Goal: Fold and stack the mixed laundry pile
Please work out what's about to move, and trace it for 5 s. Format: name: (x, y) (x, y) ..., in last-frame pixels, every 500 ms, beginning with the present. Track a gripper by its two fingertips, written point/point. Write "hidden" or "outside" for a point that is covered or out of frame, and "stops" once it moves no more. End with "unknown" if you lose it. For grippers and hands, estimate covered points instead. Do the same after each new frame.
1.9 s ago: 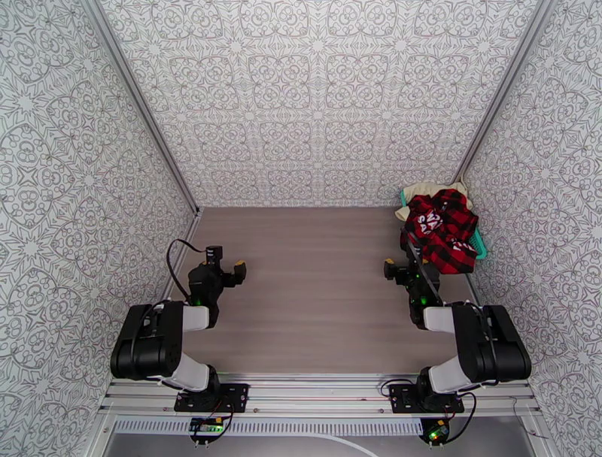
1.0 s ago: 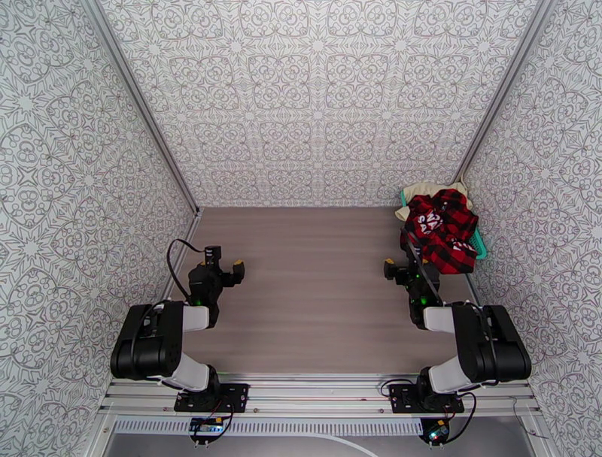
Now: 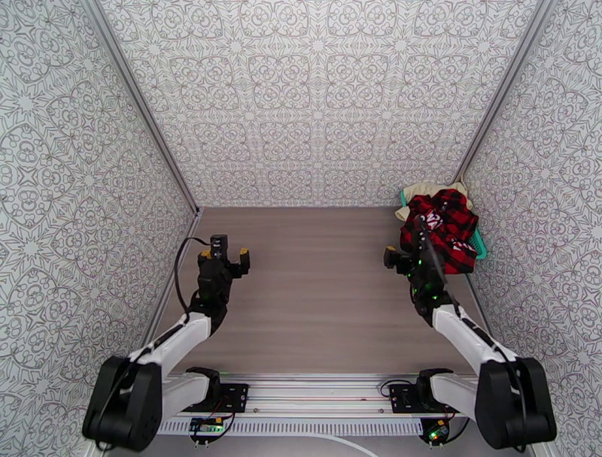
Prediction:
red and black plaid shirt: (441, 230) (441, 230) (439, 229) (428, 222) (378, 216) (322, 241) (317, 268) (316, 267) (315, 266) (314, 261) (310, 250)
left gripper: (245, 249)/(206, 251) (284, 266)/(264, 255) (301, 274)/(290, 259) (301, 272)/(290, 257) (292, 264)/(280, 251) (282, 264)/(268, 252) (280, 266)/(266, 258) (282, 259)/(272, 253) (285, 252)/(278, 248) (283, 240)/(279, 238) (275, 223)/(271, 220)
right gripper: (389, 247)/(426, 248) (412, 234)/(427, 224) (424, 232)/(428, 223) (420, 211)/(423, 207) (373, 175)/(376, 170) (309, 205)/(314, 198) (306, 246)/(312, 237) (325, 245)/(330, 238) (345, 243)/(348, 238) (366, 231)/(368, 227) (391, 201)/(393, 197)

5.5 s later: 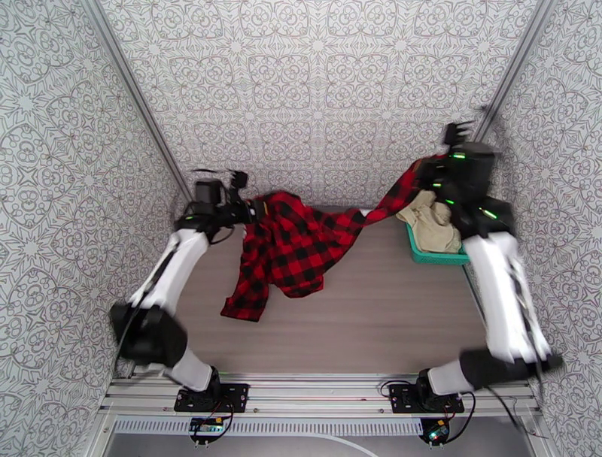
red and black plaid shirt: (306, 240) (305, 250) (303, 259) (303, 260) (303, 256) (313, 260) (322, 264) (330, 268) (330, 268) (326, 262) (321, 255)
left gripper: (266, 206)/(263, 203) (280, 230)/(277, 226) (293, 254)/(290, 249) (290, 250)/(287, 246) (277, 227)/(274, 224) (272, 235)/(273, 229) (266, 243)/(272, 235) (269, 250)/(276, 240) (303, 251)/(302, 246) (297, 226)/(294, 223) (282, 195)/(279, 192)
right gripper: (415, 172)/(418, 167) (375, 218)/(382, 217) (336, 263)/(346, 266) (329, 268)/(337, 270) (344, 246)/(346, 243) (355, 243)/(357, 239) (365, 240)/(367, 236) (373, 238)/(375, 234) (370, 244)/(372, 240) (375, 240)/(377, 236) (381, 233)/(383, 229)

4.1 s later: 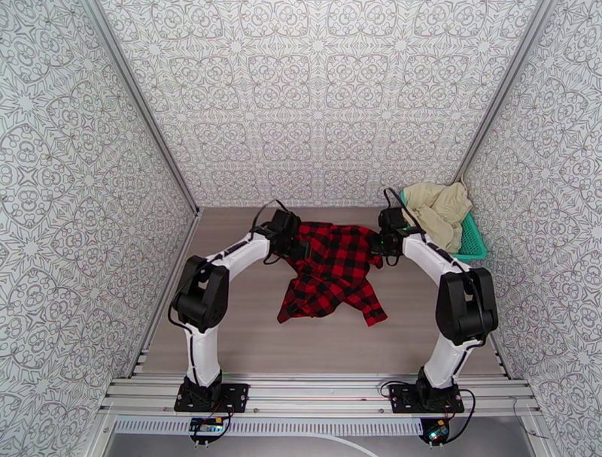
red and black plaid shirt: (330, 268) (325, 261) (320, 253) (321, 249) (325, 245) (325, 264) (326, 283) (326, 281) (324, 266) (320, 249) (323, 266)
left gripper: (309, 251)/(307, 247) (294, 220)/(291, 217) (279, 189)/(276, 186) (256, 186)/(253, 183) (230, 191)/(228, 187) (269, 232)/(271, 224) (307, 273)/(314, 261) (296, 275)/(298, 270) (244, 248)/(241, 244) (216, 225)/(213, 222) (236, 219)/(233, 216)
right gripper: (370, 245)/(372, 242) (376, 239)/(378, 235) (382, 232)/(384, 228) (392, 221)/(394, 217) (403, 209)/(405, 204) (389, 230)/(392, 226) (376, 251)/(378, 247) (377, 251)/(379, 247) (387, 231)/(389, 227) (406, 195)/(409, 190) (390, 196)/(394, 192)

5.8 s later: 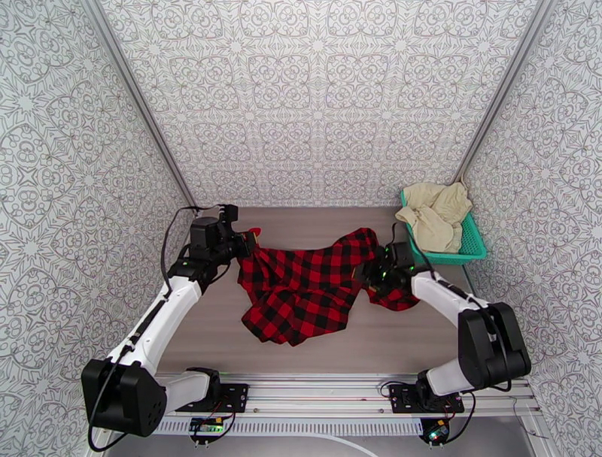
red and black plaid shirt: (320, 287) (320, 287) (312, 257) (324, 273) (333, 287) (334, 289) (335, 291) (337, 292) (338, 246) (322, 278) (318, 293)
left gripper: (258, 238)/(255, 235) (257, 237)/(254, 234) (240, 228)/(237, 225) (246, 228)/(243, 225) (251, 230)/(248, 226) (253, 235)/(250, 231) (255, 240)/(252, 237) (251, 239)/(248, 235) (217, 225)/(213, 221) (244, 222)/(240, 218) (257, 227)/(254, 224)
right gripper: (353, 275)/(370, 288) (345, 284)/(357, 293) (366, 227)/(369, 223) (366, 234)/(369, 230) (365, 242)/(368, 240) (354, 254)/(363, 257) (344, 266)/(358, 275) (343, 257)/(348, 257) (390, 221)/(394, 215) (369, 233)/(372, 228) (346, 255)/(357, 257)

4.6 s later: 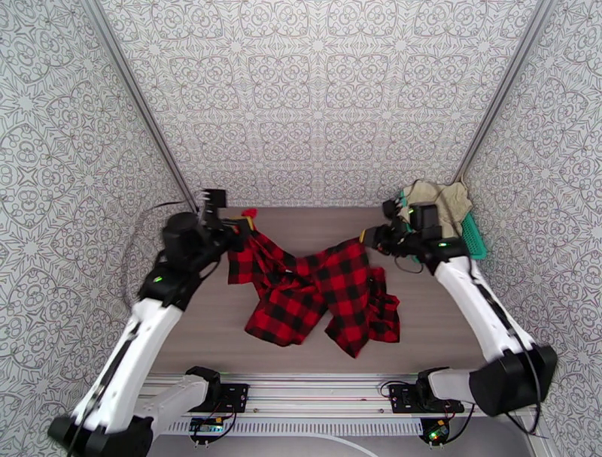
red and black plaid shirt: (318, 289) (319, 294) (319, 296) (318, 296) (318, 296) (318, 282) (339, 249) (310, 228) (309, 124) (309, 241) (309, 275)
left gripper: (253, 222)/(249, 218) (258, 228)/(255, 225) (258, 232)/(256, 229) (258, 233)/(255, 230) (258, 233)/(255, 230) (240, 233)/(237, 230) (215, 208)/(211, 203) (239, 161)/(236, 157) (198, 78)/(192, 73) (238, 247)/(235, 244) (235, 300)/(230, 293)
right gripper: (360, 238)/(363, 233) (343, 259)/(355, 263) (337, 261)/(350, 270) (335, 260)/(347, 268) (334, 260)/(345, 268) (360, 231)/(363, 228) (421, 197)/(425, 192) (379, 141)/(382, 136) (409, 76)/(414, 71) (377, 244)/(380, 239) (387, 294)/(393, 289)

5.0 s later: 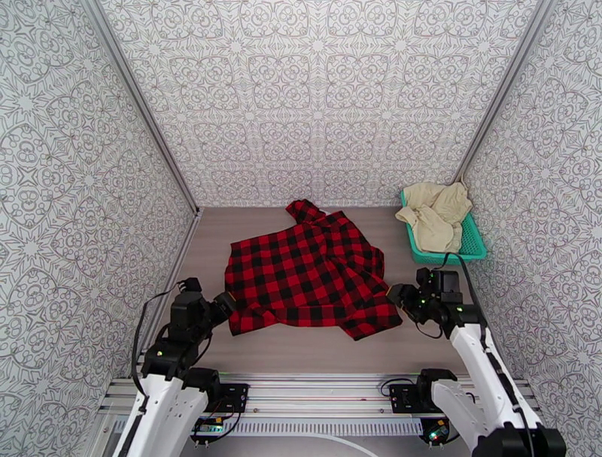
left gripper: (235, 300)/(230, 293) (260, 271)/(255, 260) (250, 257)/(248, 247) (256, 235)/(253, 230) (254, 251)/(248, 242) (253, 278)/(253, 269) (253, 291)/(255, 285) (253, 305)/(255, 300) (247, 312)/(249, 307) (237, 314)/(240, 307) (236, 323)/(239, 316)
right gripper: (387, 294)/(393, 289) (357, 262)/(368, 268) (350, 241)/(360, 245) (354, 228)/(359, 232) (357, 242)/(367, 247) (356, 259)/(369, 267) (355, 264)/(368, 272) (354, 263)/(367, 272) (353, 263)/(367, 272) stops

